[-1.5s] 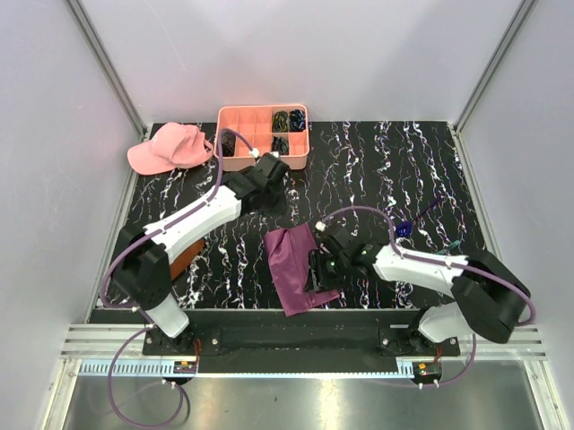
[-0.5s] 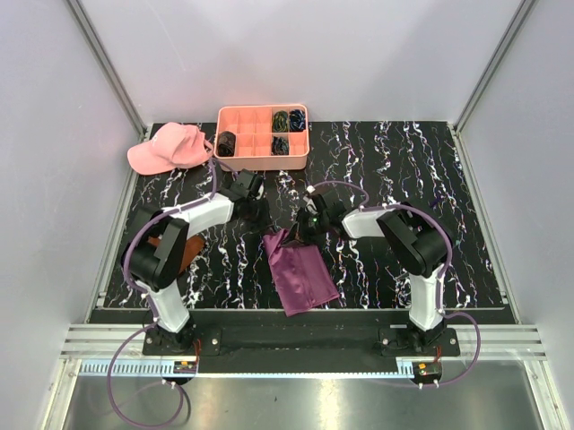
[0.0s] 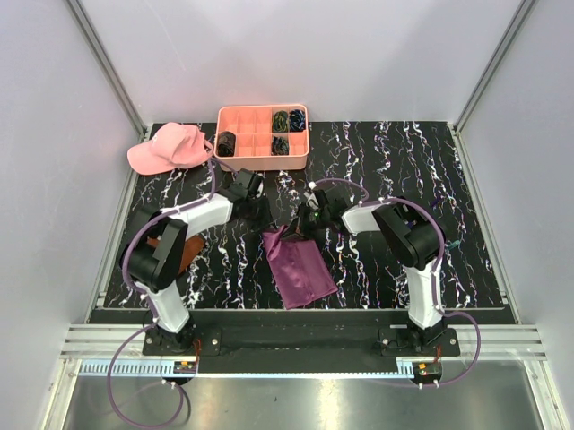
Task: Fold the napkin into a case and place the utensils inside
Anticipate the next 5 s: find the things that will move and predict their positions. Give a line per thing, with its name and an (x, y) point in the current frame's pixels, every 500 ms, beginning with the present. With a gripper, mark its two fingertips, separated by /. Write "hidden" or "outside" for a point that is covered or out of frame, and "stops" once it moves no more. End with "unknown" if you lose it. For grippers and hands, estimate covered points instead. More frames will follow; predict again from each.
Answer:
purple napkin: (299, 268) (298, 265) (296, 261) (286, 256) (280, 254) (280, 253) (282, 255) (285, 257) stops
robot's left gripper: (277, 230)/(277, 230) (287, 236)/(288, 236) (288, 260)/(288, 260) (267, 244)/(279, 245) (281, 279)/(300, 287) (288, 285)/(306, 295) (289, 288)/(297, 292) (296, 286)/(296, 286) (301, 282)/(301, 282) (298, 284)/(307, 289) (299, 281)/(314, 289)
robot's right gripper: (282, 239)/(282, 239) (294, 234)/(309, 238) (317, 267)/(330, 271) (306, 273)/(319, 279) (321, 254)/(342, 264) (323, 257)/(345, 266) (325, 261)/(347, 269) (313, 256)/(332, 266) (302, 253)/(317, 266) (296, 262)/(307, 273) (297, 261)/(304, 270)

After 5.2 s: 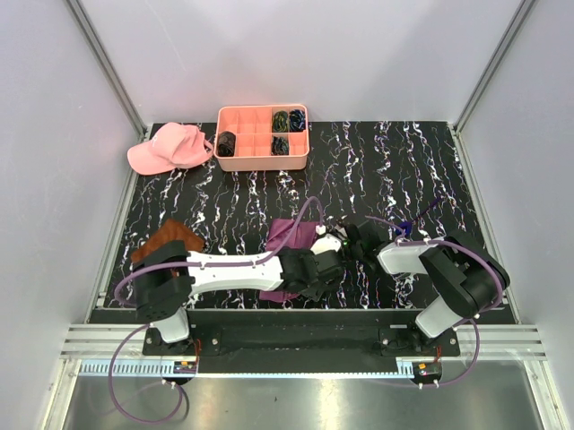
purple napkin: (289, 260) (288, 261) (288, 262) (287, 262) (296, 268) (298, 269) (299, 270) (301, 269) (303, 269) (306, 268) (308, 267)
robot's left gripper: (300, 280)/(315, 289) (302, 280)/(302, 280) (299, 279)/(299, 279) (298, 279)/(298, 279) (309, 282)/(317, 286) (289, 243)/(289, 243) (294, 248)/(294, 248) (297, 248)/(297, 248) (294, 251)/(294, 251) (310, 236)/(310, 236) (312, 238)/(312, 238)
robot's right gripper: (297, 261)/(303, 270) (297, 261)/(306, 272) (301, 241)/(311, 251) (310, 236)/(315, 241) (317, 242)/(317, 242) (318, 243)/(318, 243) (308, 242)/(308, 242) (305, 241)/(305, 241) (320, 241)/(320, 241) (322, 239)/(322, 239) (319, 234)/(319, 234)

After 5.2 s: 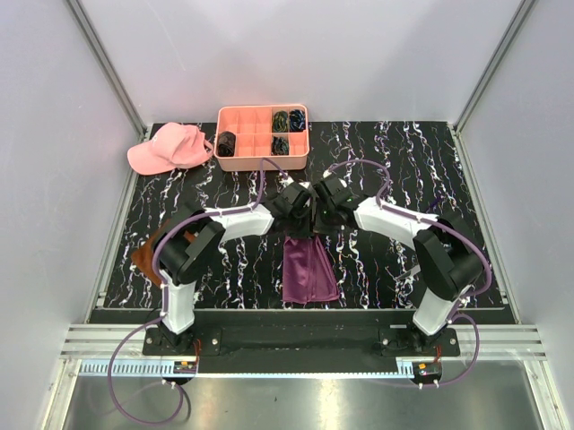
robot's left gripper: (313, 237)/(313, 237) (310, 239)/(310, 239) (289, 243)/(289, 243) (291, 247)/(291, 247) (298, 247)/(298, 247) (295, 250)/(295, 250) (295, 250)/(295, 250) (289, 249)/(290, 249) (289, 256)/(289, 256) (288, 255)/(288, 255) (275, 254)/(275, 254)
robot's right gripper: (315, 233)/(315, 233) (323, 232)/(323, 232) (321, 233)/(321, 233) (312, 234)/(312, 234) (306, 239)/(306, 239) (301, 237)/(301, 237) (295, 238)/(295, 238) (295, 237)/(295, 237) (290, 234)/(290, 234) (286, 244)/(286, 244) (284, 243)/(284, 243)

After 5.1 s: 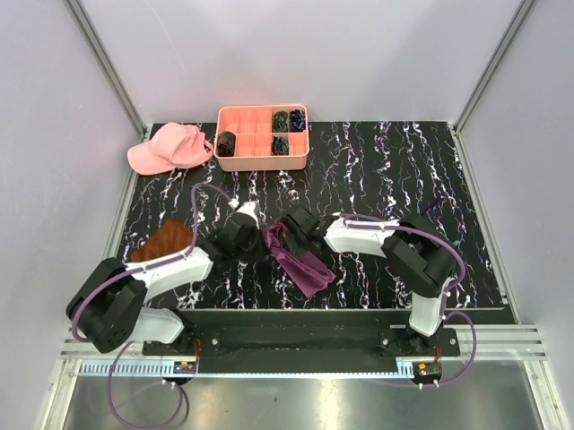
purple napkin: (299, 261) (296, 259) (297, 258) (294, 255) (295, 256) (295, 255) (294, 254) (292, 251) (292, 250) (290, 245) (286, 248)
robot's left gripper: (269, 251)/(269, 251) (260, 245)/(260, 245) (261, 236)/(261, 236) (273, 235)/(273, 235) (278, 227)/(278, 227) (283, 221)/(283, 221) (289, 220)/(289, 220) (289, 221)/(289, 221) (279, 223)/(279, 223) (250, 226)/(250, 226) (251, 224)/(251, 224)
robot's right gripper: (284, 243)/(284, 243) (279, 238)/(279, 238) (284, 235)/(284, 235) (284, 228)/(284, 228) (286, 227)/(286, 227) (290, 224)/(291, 224) (289, 220)/(289, 220) (290, 217)/(290, 217) (286, 214)/(286, 214) (289, 213)/(289, 213) (280, 216)/(280, 216)

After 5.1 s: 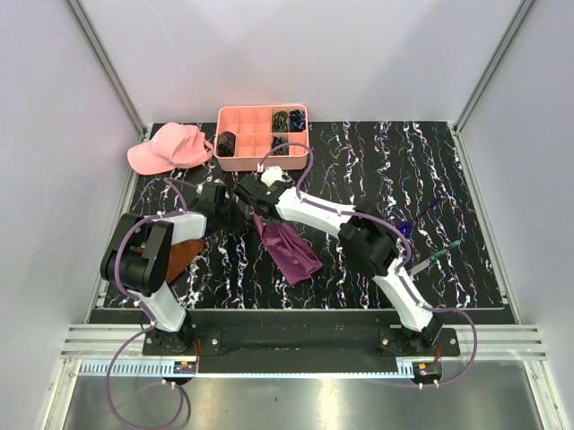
purple napkin: (286, 248) (284, 251) (284, 249) (280, 247) (278, 247) (277, 247) (277, 247) (276, 245) stops
robot's left gripper: (252, 223)/(252, 223) (256, 221)/(256, 221) (254, 224)/(254, 224) (250, 225)/(251, 225) (243, 228)/(244, 227) (232, 225)/(234, 224) (233, 222)/(242, 214) (240, 216)/(252, 206) stops
robot's right gripper: (278, 218)/(278, 218) (268, 232)/(274, 232) (273, 220)/(283, 220) (259, 216)/(263, 215) (263, 220)/(263, 220) (255, 221)/(266, 221) (248, 217)/(262, 217) (254, 221)/(259, 222) (253, 217)/(255, 217) (256, 220)/(258, 221) (249, 224)/(252, 224)

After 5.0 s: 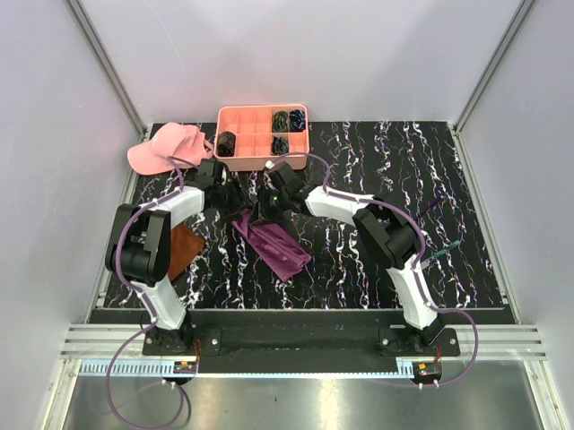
robot's left gripper: (243, 217)/(256, 208) (243, 215)/(255, 207) (244, 215)/(254, 209) (243, 214)/(253, 207) (246, 212)/(250, 209) (246, 214)/(249, 211) (245, 214)/(247, 213) (243, 217)/(244, 217) stops
robot's right gripper: (250, 223)/(252, 224) (247, 223)/(250, 224) (267, 200)/(277, 202) (269, 209)/(277, 209) (263, 211)/(273, 211) (259, 211)/(268, 212) (260, 211)/(260, 211) (250, 216)/(250, 216) (248, 224)/(248, 224) stops

